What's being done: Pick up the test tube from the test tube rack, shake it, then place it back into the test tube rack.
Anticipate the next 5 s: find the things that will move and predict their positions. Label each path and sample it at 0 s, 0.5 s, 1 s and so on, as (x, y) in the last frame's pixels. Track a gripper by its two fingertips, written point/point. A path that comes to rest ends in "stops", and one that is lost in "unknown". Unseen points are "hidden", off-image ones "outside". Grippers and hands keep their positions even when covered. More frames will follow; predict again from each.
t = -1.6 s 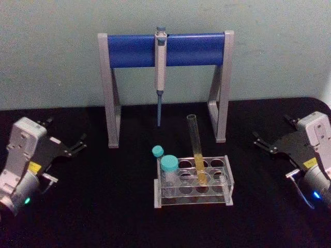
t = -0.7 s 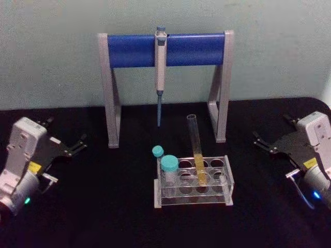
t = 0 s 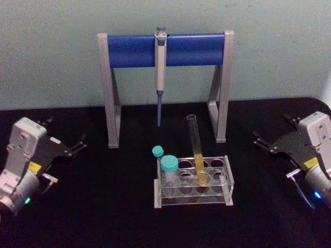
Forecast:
robot's right gripper: (257, 132)/(286, 115) (247, 125)/(276, 107) (214, 118)/(241, 97) (192, 125)/(217, 103) (183, 136)/(205, 114) (183, 138)/(205, 118) (183, 140)/(205, 121) (184, 140)/(206, 121) (186, 138)/(202, 123) (192, 133)/(198, 127) (192, 133)/(198, 128)

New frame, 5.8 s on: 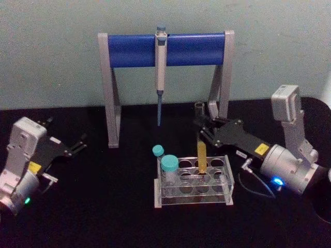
glass test tube with yellow liquid: (201, 140) (212, 114) (211, 121) (210, 127) (209, 133) (219, 123) (230, 112) (210, 120) (235, 132) (222, 125) (209, 118)
robot's right gripper: (197, 122)/(202, 117) (212, 98)/(218, 93) (217, 95)/(224, 90) (208, 97)/(214, 92) (208, 117)/(212, 111) (235, 113)/(240, 107) (229, 96)/(236, 91) (211, 104)/(216, 98) (232, 116)/(237, 110) (239, 97)/(245, 92) (208, 101)/(214, 96)

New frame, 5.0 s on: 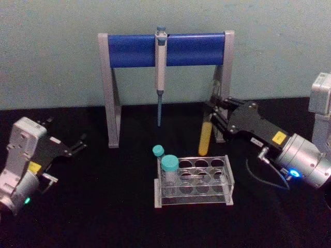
glass test tube with yellow liquid: (209, 118) (219, 139) (242, 118) (221, 106) (219, 112) (217, 118) (212, 125) (204, 130) (202, 135) (200, 140) (200, 144)
robot's right gripper: (208, 101)/(214, 96) (216, 121)/(220, 114) (240, 103)/(246, 97) (222, 89)/(229, 84) (204, 105)/(209, 99) (225, 113)/(230, 106) (211, 109)/(216, 103) (202, 115)/(207, 109) (200, 119)/(204, 113) (198, 124)/(203, 118) (196, 127)/(200, 122)

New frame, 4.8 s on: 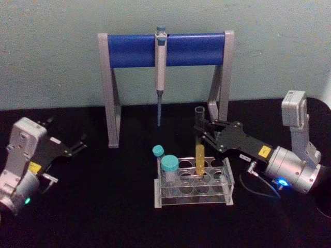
glass test tube with yellow liquid: (200, 143) (199, 146) (199, 149) (199, 152) stops
robot's right gripper: (197, 126)/(201, 120) (195, 129)/(200, 124) (195, 132)/(200, 127) (195, 135)/(200, 130) (195, 136)/(200, 130) (195, 136)/(200, 130) (193, 137)/(200, 128) (188, 144)/(206, 122) (202, 118)/(225, 96) (248, 123)/(279, 111) (249, 137)/(280, 127)

